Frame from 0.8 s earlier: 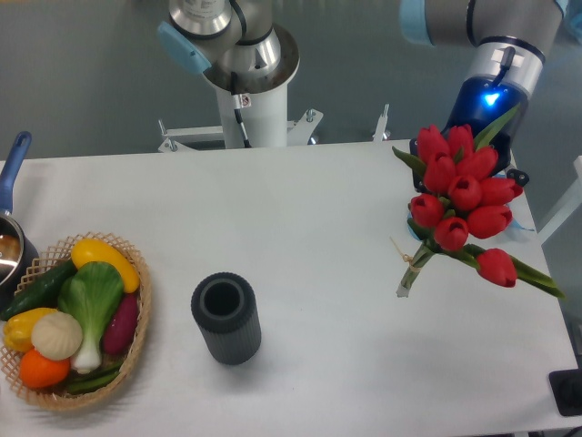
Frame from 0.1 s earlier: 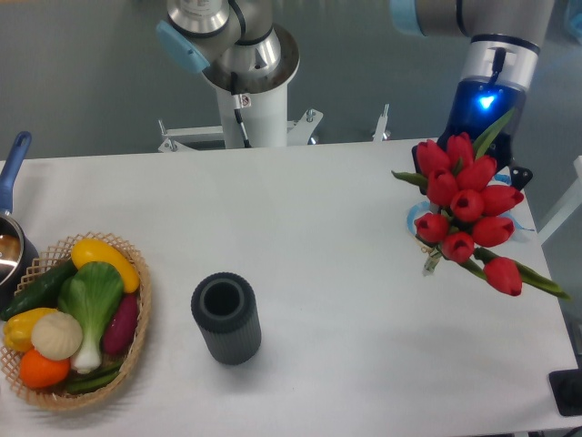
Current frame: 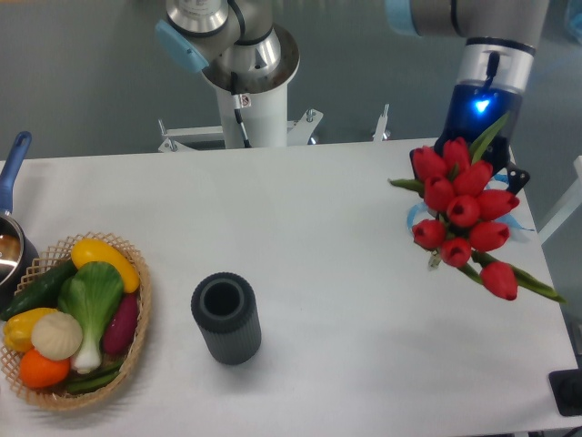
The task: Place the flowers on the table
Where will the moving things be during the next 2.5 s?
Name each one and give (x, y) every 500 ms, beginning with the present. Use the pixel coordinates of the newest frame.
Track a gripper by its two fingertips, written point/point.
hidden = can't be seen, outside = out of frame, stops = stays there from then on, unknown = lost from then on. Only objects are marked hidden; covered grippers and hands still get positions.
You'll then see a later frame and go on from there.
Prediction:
red tulip bouquet: (465, 212) (407, 270) (373, 310) (358, 334) (354, 339) (350, 338)
gripper: (464, 240)/(436, 233) (432, 272)/(409, 265) (388, 306)/(371, 295) (377, 335)/(363, 323) (393, 345)/(355, 314) (426, 311)/(381, 282)

